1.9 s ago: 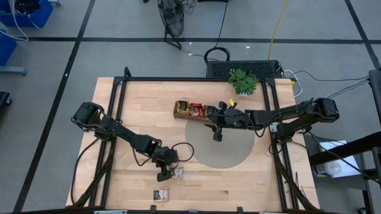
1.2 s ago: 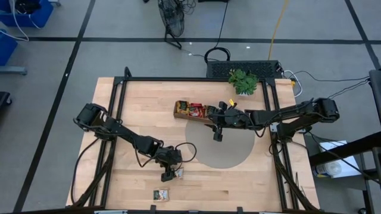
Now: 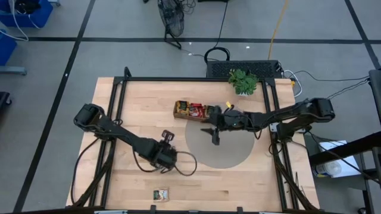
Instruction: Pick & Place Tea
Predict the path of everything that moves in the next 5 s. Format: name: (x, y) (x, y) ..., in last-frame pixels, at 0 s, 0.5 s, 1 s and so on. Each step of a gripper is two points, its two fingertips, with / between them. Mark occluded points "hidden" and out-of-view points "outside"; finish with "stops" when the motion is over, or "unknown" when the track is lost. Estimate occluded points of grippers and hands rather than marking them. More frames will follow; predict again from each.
white tea packet: hidden (178, 144) (182, 142) (183, 141) (183, 138) (183, 132) (192, 128) (195, 125) stops
robot's left gripper: (167, 147)/(167, 147) (177, 140)/(177, 140) (181, 137)/(181, 137) (183, 138)/(183, 138) (183, 137)/(183, 138) (182, 143)/(181, 144) (176, 122)/(176, 123) (184, 114)/(185, 122) (189, 119)/(188, 128) (190, 117)/(190, 125) (195, 120)/(194, 127)
robot's right gripper: (199, 126)/(200, 120) (189, 135)/(189, 129) (184, 144)/(183, 139) (182, 139)/(182, 134) (182, 137)/(182, 136) (185, 134)/(185, 133) (193, 126)/(193, 126) (196, 125)/(196, 125) stops

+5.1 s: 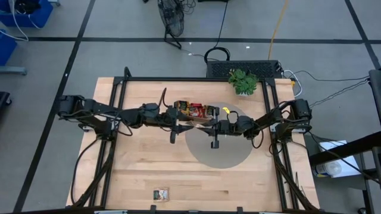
robot's left gripper: (195, 120)/(194, 127) (194, 126)/(193, 130) (192, 128)/(192, 128) (190, 112)/(190, 112) (208, 122)/(208, 122) (214, 114)/(214, 115) (209, 115)/(209, 115) (212, 115)/(212, 115) (210, 111)/(210, 115) (212, 105)/(212, 112) (206, 93)/(207, 102)
robot's right gripper: (197, 124)/(197, 124) (197, 124)/(197, 124) (196, 125)/(196, 125) (204, 111)/(205, 109) (227, 104)/(228, 102) (229, 107)/(230, 105) stops

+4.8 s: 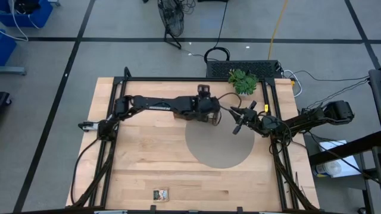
white tea packet: (161, 194) (161, 194) (161, 194) (161, 194) (161, 194) (163, 191) (166, 187) hidden hidden (171, 159) (170, 159)
robot's left gripper: (210, 94)/(209, 102) (192, 113)/(192, 120) (155, 167)/(157, 172) (155, 193)/(155, 193) (157, 199)/(157, 199) (157, 190)/(157, 190) (163, 174)/(163, 174) (175, 143)/(175, 144) (176, 137)/(176, 137) (171, 131)/(171, 131) (171, 133)/(171, 133)
robot's right gripper: (228, 108)/(230, 106) (228, 108)/(230, 106) (228, 108)/(230, 106) (227, 109)/(228, 108) (227, 109)/(228, 108) (227, 109)/(228, 108) (227, 109)/(228, 108) (225, 114)/(226, 112) (199, 145)/(198, 143) (181, 160)/(177, 154) (176, 158)/(173, 154)

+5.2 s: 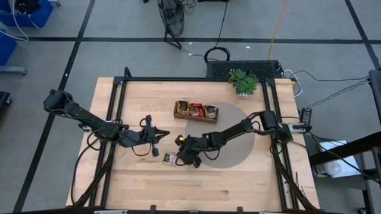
white tea packet: (170, 159) (170, 151) (182, 130) (188, 120) (185, 122) (184, 123) (182, 124) (184, 126) (185, 126) (185, 126) (198, 115)
robot's left gripper: (171, 132)/(171, 132) (171, 132)/(171, 133) (172, 129)/(172, 130) (176, 121)/(177, 125) (180, 121)/(182, 124) (182, 124)/(182, 124) (175, 125)/(175, 125) (181, 128)/(181, 128) (182, 128)/(182, 128) (183, 128)/(183, 128) (181, 121)/(181, 122)
robot's right gripper: (176, 156)/(175, 154) (174, 150)/(174, 150) (192, 126)/(192, 126) (196, 120)/(196, 120) (194, 122)/(194, 122) (194, 122)/(194, 122) (195, 125)/(195, 124) (188, 124)/(188, 119) (183, 127)/(183, 121) (184, 122)/(184, 122) (204, 111)/(204, 111)

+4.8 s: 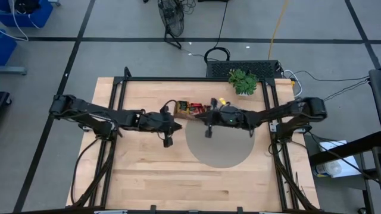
white tea packet: (193, 116) (205, 114) (208, 112) (209, 111) (211, 111) (210, 111) (209, 111) hidden hidden hidden (211, 111)
robot's left gripper: (183, 126)/(184, 127) (179, 119)/(179, 119) (178, 119)/(179, 120) (178, 119)/(178, 121) (178, 119)/(178, 121) (178, 119)/(178, 120) (178, 119)/(178, 121) (177, 120)/(178, 121) (177, 120)/(178, 121) (167, 117)/(167, 118) (150, 120)/(150, 122)
robot's right gripper: (193, 114)/(193, 114) (211, 112)/(211, 112) (206, 113)/(206, 113) (211, 114)/(211, 114) (215, 113)/(215, 113) (215, 112)/(215, 112) (215, 113)/(215, 113) (213, 113)/(213, 113) (213, 115)/(214, 111) (219, 113)/(222, 106) (237, 118)/(238, 111)

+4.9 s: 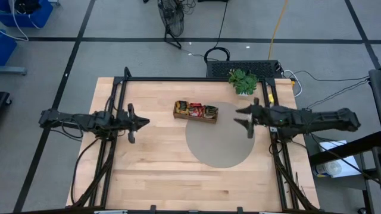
robot's right gripper: (235, 114)/(237, 107) (239, 119)/(240, 113) (238, 122)/(239, 115) stops

